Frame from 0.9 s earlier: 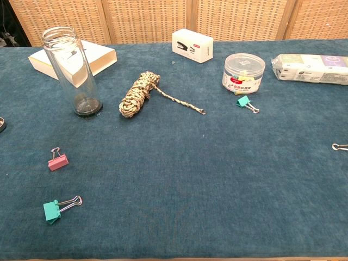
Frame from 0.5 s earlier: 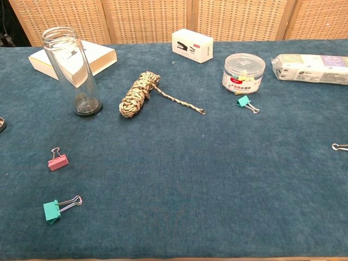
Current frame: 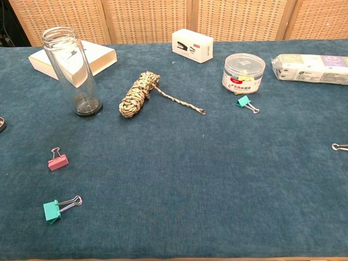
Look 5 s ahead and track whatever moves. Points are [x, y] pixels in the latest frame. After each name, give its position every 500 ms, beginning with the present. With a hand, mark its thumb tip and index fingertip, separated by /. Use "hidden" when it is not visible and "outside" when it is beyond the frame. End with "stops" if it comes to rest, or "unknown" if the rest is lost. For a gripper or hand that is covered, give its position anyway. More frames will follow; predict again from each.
metal tea strainer: [1, 125] [1, 125] [1, 125] [1, 125] [1, 125] [0, 124] [0, 115] [3, 72] [18, 17] [51, 18] [53, 26]
left robot hand: outside outside outside outside outside outside outside outside [10, 7]/[12, 3] [46, 7]/[48, 3] [47, 15]/[50, 12]

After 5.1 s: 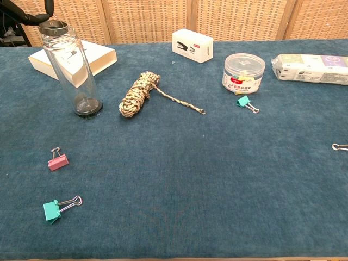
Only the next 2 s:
metal tea strainer: [53, 28] [58, 34] [60, 39] stops
left robot hand: [48, 17]/[50, 14] [52, 23]/[54, 21] [49, 26]/[67, 14] outside outside

